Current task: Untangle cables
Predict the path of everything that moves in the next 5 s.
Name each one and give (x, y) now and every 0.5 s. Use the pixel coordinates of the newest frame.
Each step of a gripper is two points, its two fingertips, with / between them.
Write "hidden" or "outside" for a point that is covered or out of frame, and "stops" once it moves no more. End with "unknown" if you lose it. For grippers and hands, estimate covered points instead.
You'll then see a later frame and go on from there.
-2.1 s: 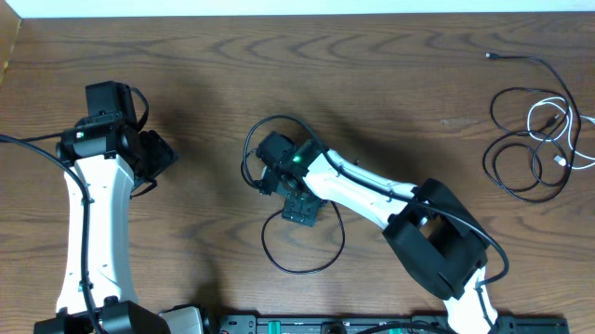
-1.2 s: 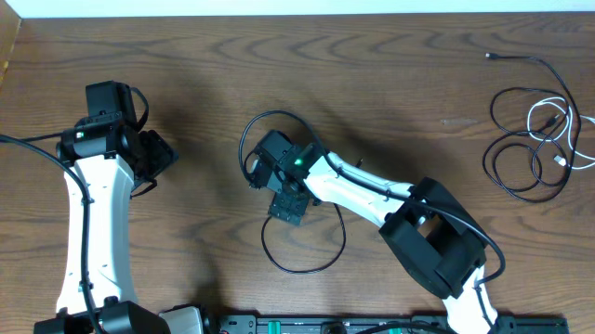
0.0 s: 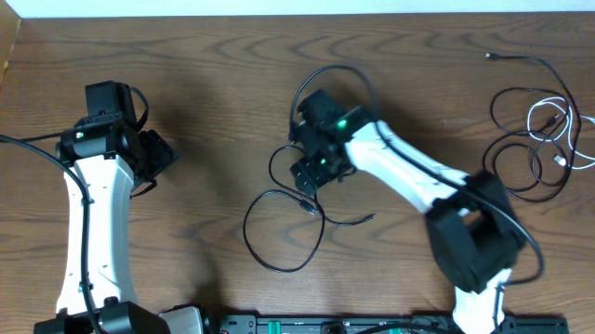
short black cable: (299, 211) (293, 217) (289, 210) (361, 172) (476, 131) (506, 128) (499, 127) (493, 125) (492, 122) (494, 123) (499, 123)
robot's left gripper: (125, 186)/(159, 160) (125, 186)/(159, 160) (125, 186)/(159, 160) (125, 186)/(159, 160) (125, 186)/(159, 160) (187, 130)/(232, 128) (159, 190)/(207, 182) (157, 196)/(204, 185) (168, 197)/(214, 187) (172, 197)/(217, 187) (173, 196)/(218, 187)
robot's right gripper: (299, 187)/(324, 171) (277, 208)/(301, 189) (283, 207)/(285, 206) (360, 119)/(360, 119) outside (522, 94)/(565, 98) (443, 149)/(489, 148) (430, 126)/(446, 126) (443, 101)/(456, 112) (522, 106)/(522, 106) (406, 148)/(436, 137)

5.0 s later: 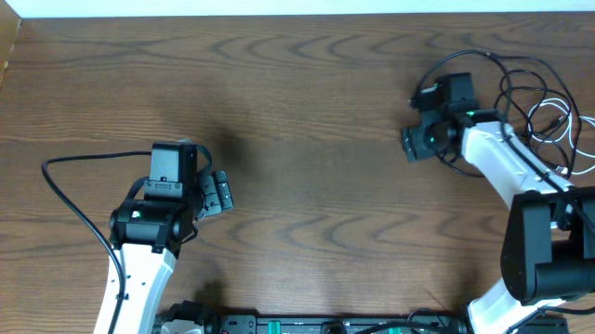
short black cable: (497, 123) (516, 118) (535, 113) (538, 111) (512, 112) stops
robot's left gripper: (173, 196)/(218, 187) (173, 196)/(219, 187) (174, 196)/(219, 187) (177, 175)/(221, 165) (178, 170)/(222, 161) (157, 217)/(204, 203) (146, 231)/(195, 215) (146, 231)/(195, 215) (146, 231)/(195, 215) (146, 231)/(195, 215) (142, 227)/(190, 211)
robot's right gripper: (406, 146)/(437, 137) (442, 172)/(474, 160) (477, 153)/(477, 153) (542, 109)/(578, 123) (449, 122)/(492, 122) (458, 151)/(508, 152) (461, 180)/(515, 181) (484, 163)/(552, 161) (465, 177)/(526, 175) (452, 187)/(508, 184) (452, 187)/(507, 184)

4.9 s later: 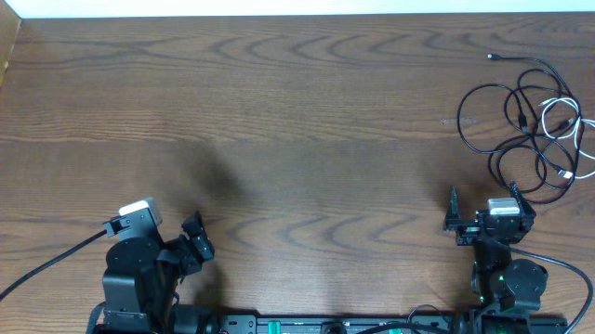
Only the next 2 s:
robot's left gripper: (146, 231)/(195, 216) (141, 208)/(188, 196) (156, 192)/(203, 188) stops

